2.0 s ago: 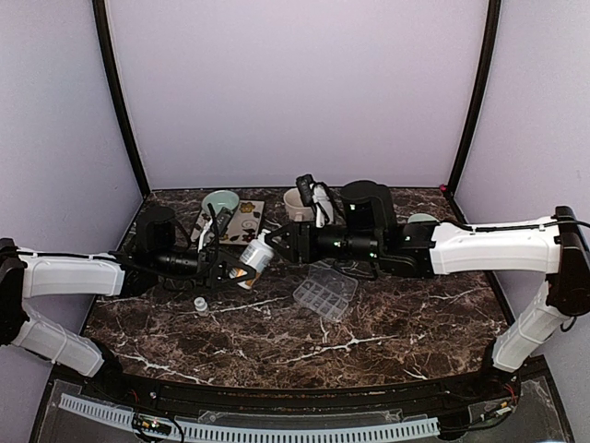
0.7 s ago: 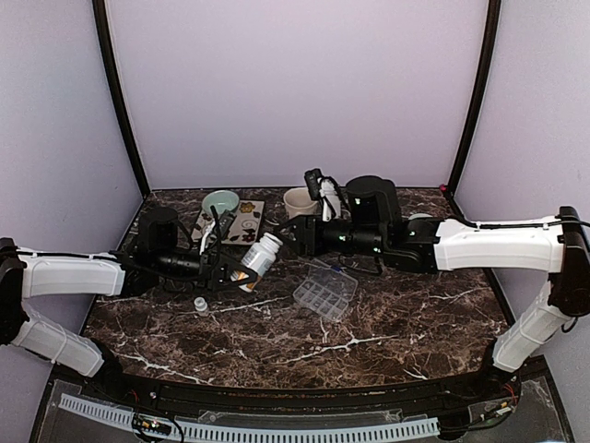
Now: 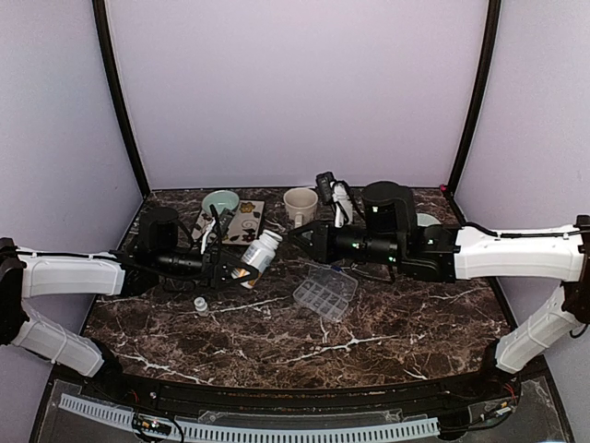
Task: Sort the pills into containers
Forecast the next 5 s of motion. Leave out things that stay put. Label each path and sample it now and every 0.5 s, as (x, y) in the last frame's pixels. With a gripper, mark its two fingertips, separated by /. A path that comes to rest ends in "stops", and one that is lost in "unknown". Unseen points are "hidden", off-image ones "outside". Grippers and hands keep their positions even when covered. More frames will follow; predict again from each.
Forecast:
white pill bottle with orange label: (258, 259) (262, 262) (265, 263) (270, 267) (271, 268) (273, 271) (276, 274) (277, 276) (278, 278) stops
robot's left gripper: (255, 270)/(257, 274) (260, 272)/(263, 278) (262, 273)/(266, 280) (265, 277)/(269, 284) (266, 277)/(272, 285) (266, 280)/(272, 288) (268, 282)/(274, 292) (269, 284)/(276, 296) stops
robot's right gripper: (289, 235)/(294, 234) (286, 244)/(288, 244) (288, 250)/(289, 249) (291, 258)/(292, 258) (293, 257)/(294, 257) (297, 253)/(298, 253) (298, 252)/(299, 251) (299, 253)/(304, 253) stops

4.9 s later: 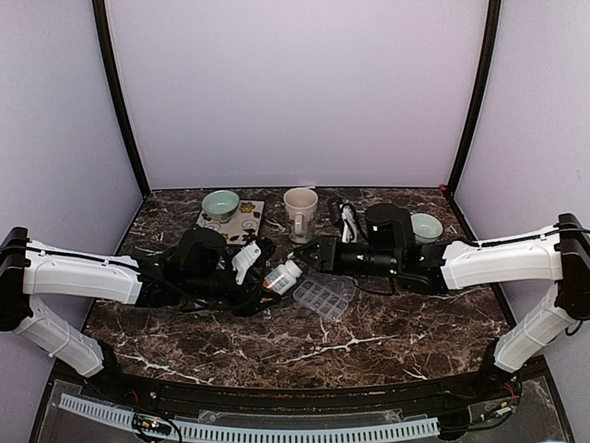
white pill bottle with orange label: (279, 281) (280, 281) (281, 281) (282, 281) (282, 282) (282, 284) (282, 285) (282, 289) (283, 295) (285, 299) (287, 300)
robot's left gripper: (269, 284)/(279, 299) (268, 282)/(279, 298) (268, 281)/(280, 298) (268, 283)/(280, 301) (267, 280)/(280, 298) (268, 281)/(280, 299) (268, 282)/(280, 300) (268, 285)/(280, 303) (268, 289)/(280, 307) (270, 296)/(280, 314) (273, 297)/(283, 316)
robot's right gripper: (295, 252)/(304, 254) (296, 253)/(304, 256) (296, 254)/(304, 257) (299, 254)/(307, 257) (298, 255)/(307, 259) (299, 255)/(306, 259) (301, 257)/(304, 259) (302, 261)/(303, 262) (304, 267)/(305, 268) (305, 275)/(306, 276) (308, 277)/(310, 278)

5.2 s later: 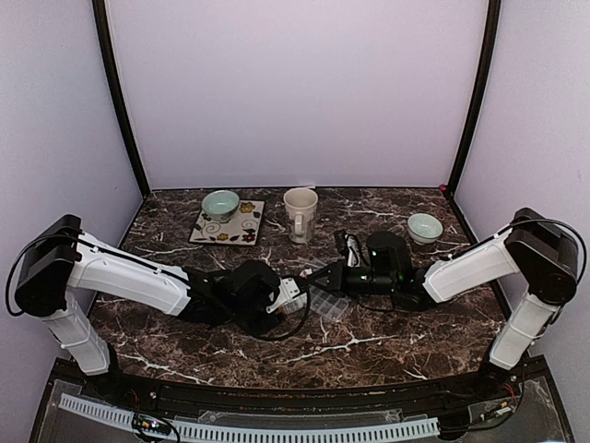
white pill bottle with orange label: (289, 301) (290, 299) (291, 297) (291, 296) (291, 295) (291, 293) (291, 292) (291, 290) stops
robot's left gripper: (274, 297)/(283, 316) (275, 294)/(283, 313) (274, 292)/(282, 311) (274, 291)/(282, 311) (274, 291)/(281, 310) (274, 290)/(281, 309) (273, 288)/(279, 307) stops

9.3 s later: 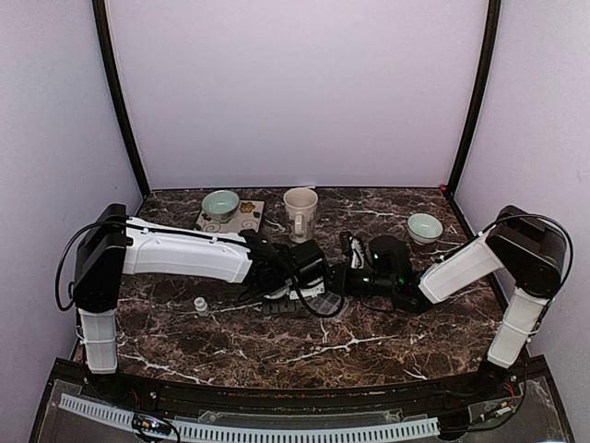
white pill bottle with orange label: (294, 289) (295, 288) (295, 286) (296, 285) (296, 285) (297, 284) (295, 287) (293, 290) (288, 288) (283, 285) (276, 278)
robot's left gripper: (278, 282)/(280, 303) (278, 282)/(280, 303) (279, 281)/(282, 302) (278, 282)/(281, 303) (279, 284)/(281, 304) (279, 278)/(281, 299) (280, 282)/(281, 302) (279, 285)/(284, 305) (274, 282)/(281, 302) (267, 275)/(276, 295) (263, 268)/(273, 287)
robot's right gripper: (314, 278)/(315, 279) (314, 279)/(315, 279) (314, 278)/(316, 278) (313, 279)/(314, 279) (315, 281)/(316, 282) (315, 278)/(316, 278) (316, 280)/(317, 281) (315, 280)/(316, 280) (311, 275)/(313, 275) (306, 266)/(308, 267) (304, 256)/(305, 256)

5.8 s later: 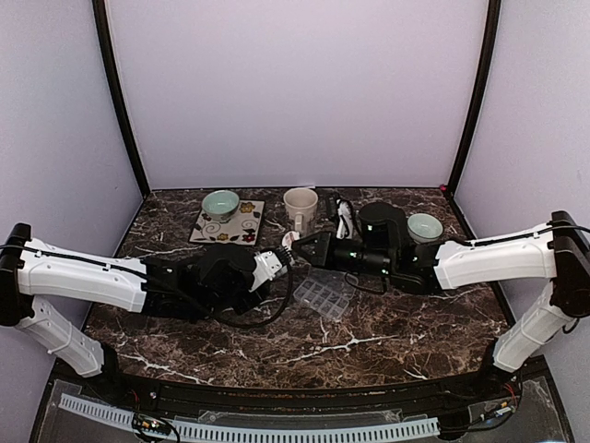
white pill bottle with orange label: (265, 269) (259, 267) (253, 263) (250, 258) (249, 252) (248, 244) (246, 237) (242, 231) (231, 216) (233, 218) (237, 223)
robot's left gripper: (252, 260)/(265, 280) (245, 257)/(259, 277) (238, 253)/(253, 272) (236, 246)/(252, 266) (234, 240)/(252, 259) (234, 233)/(253, 251) (234, 228)/(253, 245) (227, 222)/(248, 240) (221, 212)/(243, 229) (224, 217)/(245, 235) (228, 220)/(248, 239)
robot's right gripper: (295, 246)/(296, 246) (290, 242)/(291, 243) (282, 240)/(283, 240) (277, 235)/(278, 236) (274, 227)/(274, 227) (272, 223)/(273, 223) (269, 217)/(270, 217) (266, 226)/(269, 230) (271, 232)/(281, 242) (281, 205)/(294, 219) (266, 192)/(277, 210)

